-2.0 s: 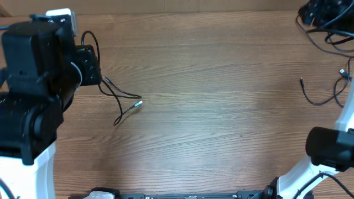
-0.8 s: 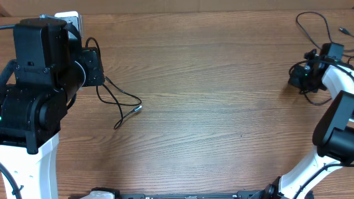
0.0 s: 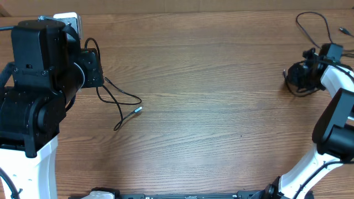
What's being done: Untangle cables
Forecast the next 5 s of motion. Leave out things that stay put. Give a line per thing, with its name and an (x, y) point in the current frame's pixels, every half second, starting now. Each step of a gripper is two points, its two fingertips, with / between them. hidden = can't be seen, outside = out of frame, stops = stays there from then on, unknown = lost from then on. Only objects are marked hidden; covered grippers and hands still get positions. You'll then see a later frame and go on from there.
black cable with silver plugs: (106, 91) (106, 94) (106, 95) (107, 95) (108, 96) (110, 102) (110, 103) (109, 92) (149, 50) (187, 38) (207, 42)
black USB cable with dark plug: (329, 84) (329, 84) (329, 84) (329, 84) (329, 83) (342, 87) (348, 93) stops
robot's left gripper: (88, 57)/(88, 57) (89, 61)/(89, 61) (89, 62)/(89, 62) (92, 62)/(92, 62) (94, 63)/(94, 63) (94, 71)/(94, 71) (94, 73)/(94, 73) (95, 59)/(95, 59) outside outside outside
robot's right gripper: (289, 78)/(289, 78) (291, 77)/(291, 77) (280, 75)/(280, 75) (285, 86)/(285, 86) (289, 80)/(289, 80) (324, 82)/(324, 82) (342, 91)/(342, 91) (299, 51)/(299, 51) (254, 22)/(254, 22) (204, 46)/(220, 41) (193, 37)/(217, 24)

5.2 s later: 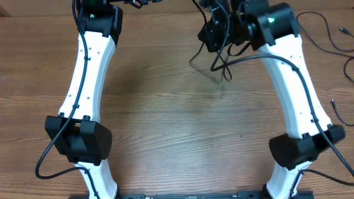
black cable with silver plugs: (215, 44) (223, 43) (282, 40) (299, 60) (283, 76) (291, 76) (306, 73) (320, 73) (332, 84) (347, 108) (349, 113)
robot's left gripper: outside outside outside (120, 13)/(140, 1) (94, 12)/(127, 8) (94, 16)/(127, 12) (96, 18)/(129, 14) (105, 21)/(138, 19) (110, 24)/(142, 22) (116, 27)/(149, 27) (116, 35)/(148, 35)
robot's right gripper: (201, 36)/(201, 36) (236, 24)/(236, 24) (295, 21)/(295, 21) (306, 35)/(306, 35) (297, 70)/(297, 70) (324, 69)/(324, 69) outside outside outside outside outside

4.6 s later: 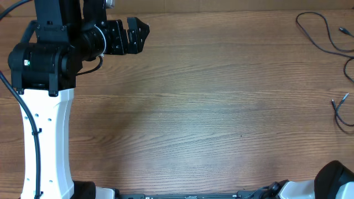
black cable with silver plugs: (351, 115) (349, 112) (345, 107) (339, 100) (335, 96) (334, 98) stops
robot's left gripper: (116, 30)/(149, 29) (116, 36)/(148, 36) (116, 41)/(148, 40) (117, 47)/(147, 46) (123, 47)/(154, 49) (128, 49)/(159, 51) (125, 36)/(159, 39) outside outside (1, 77)/(66, 78) outside/(42, 122)
robot's right gripper: outside outside outside outside outside outside outside outside (292, 20)/(346, 7) outside outside

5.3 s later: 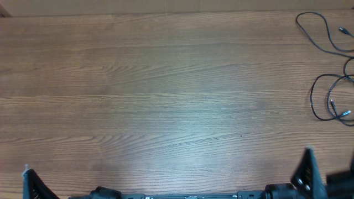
robot's left gripper: outside/(27, 167) outside/(47, 149) outside/(48, 147) outside/(48, 149) outside/(48, 153) outside/(48, 152) outside/(47, 153) outside/(47, 153) outside/(47, 153) outside/(51, 152) outside
robot's right gripper: (310, 146)/outside (273, 128)/(312, 112) (253, 111)/(281, 103) (247, 115)/(273, 110) (246, 115)/(272, 110) (244, 117)/(269, 113) (244, 116)/(269, 113) (247, 115)/(273, 110) stops

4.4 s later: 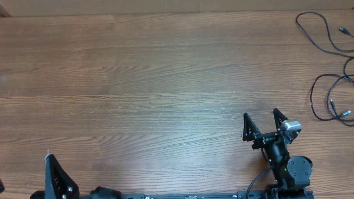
robot's left gripper: outside/(48, 153) outside outside (29, 132)/(82, 129) (76, 108)/(113, 109) (92, 116)/(123, 117) stops

